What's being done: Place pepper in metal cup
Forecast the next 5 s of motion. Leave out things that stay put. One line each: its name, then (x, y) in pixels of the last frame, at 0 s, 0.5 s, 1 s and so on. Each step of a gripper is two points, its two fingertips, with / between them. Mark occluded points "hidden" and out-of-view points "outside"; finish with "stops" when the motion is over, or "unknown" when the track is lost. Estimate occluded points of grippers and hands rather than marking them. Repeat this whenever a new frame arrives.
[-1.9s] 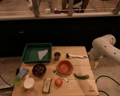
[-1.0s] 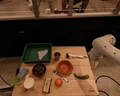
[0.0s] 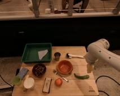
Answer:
robot's right gripper: (89, 72)/(85, 59) (88, 76)/(84, 63) (87, 80)/(82, 66) (85, 82)/(81, 69) (84, 84)/(80, 70) (83, 85)/(79, 71) (83, 85)/(79, 72) (83, 86)/(78, 73) (83, 86)/(78, 73) (83, 87)/(78, 74) (83, 87)/(79, 74)

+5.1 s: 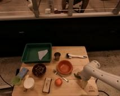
robot's right gripper: (83, 87)/(78, 74) (83, 88)/(78, 75) (83, 88)/(78, 75) (83, 89)/(78, 75) (83, 89)/(78, 76) (83, 89)/(78, 76) (83, 89)/(78, 76) stops

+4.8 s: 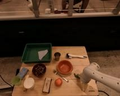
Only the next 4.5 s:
robot's right gripper: (83, 90)/(78, 77) (83, 90)/(78, 77) (83, 91)/(78, 77) (84, 91)/(78, 77) (84, 91)/(78, 78) (84, 91)/(78, 77) (84, 90)/(79, 77) (85, 89)/(80, 75) (86, 87)/(81, 75) (85, 83)/(83, 78)

